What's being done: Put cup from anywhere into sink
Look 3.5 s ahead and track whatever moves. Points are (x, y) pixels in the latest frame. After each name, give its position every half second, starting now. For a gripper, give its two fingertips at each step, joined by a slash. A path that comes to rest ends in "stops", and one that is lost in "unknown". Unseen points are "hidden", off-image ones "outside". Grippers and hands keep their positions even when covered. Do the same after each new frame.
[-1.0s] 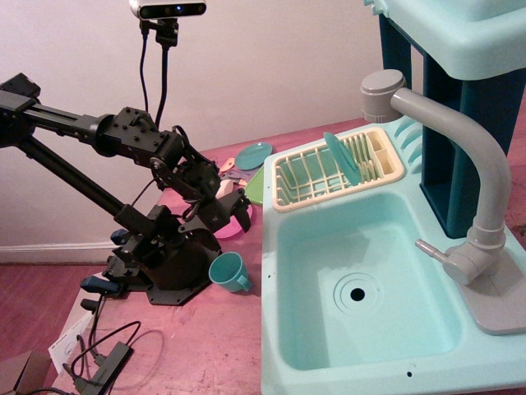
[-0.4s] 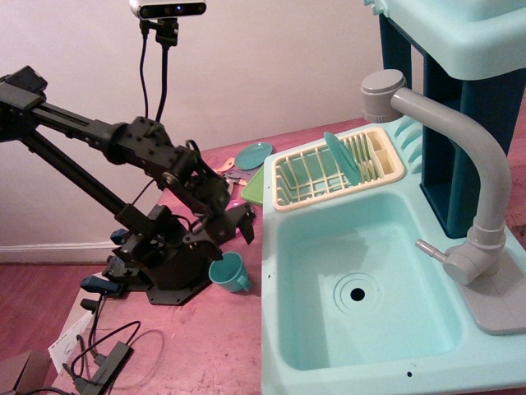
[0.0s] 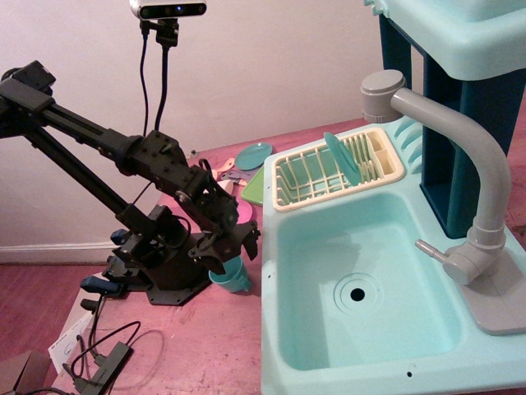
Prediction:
teal plastic cup: (230, 272) (224, 276) (217, 280) (225, 280) (224, 272) (223, 225) (256, 196) (302, 210)
black robot gripper: (222, 274)/(251, 259) (214, 284)/(243, 270) (219, 282)/(236, 274) (233, 277)/(243, 274) (233, 270)/(242, 267) (232, 220)/(243, 217) (265, 188)/(277, 186) (314, 205)/(327, 202)

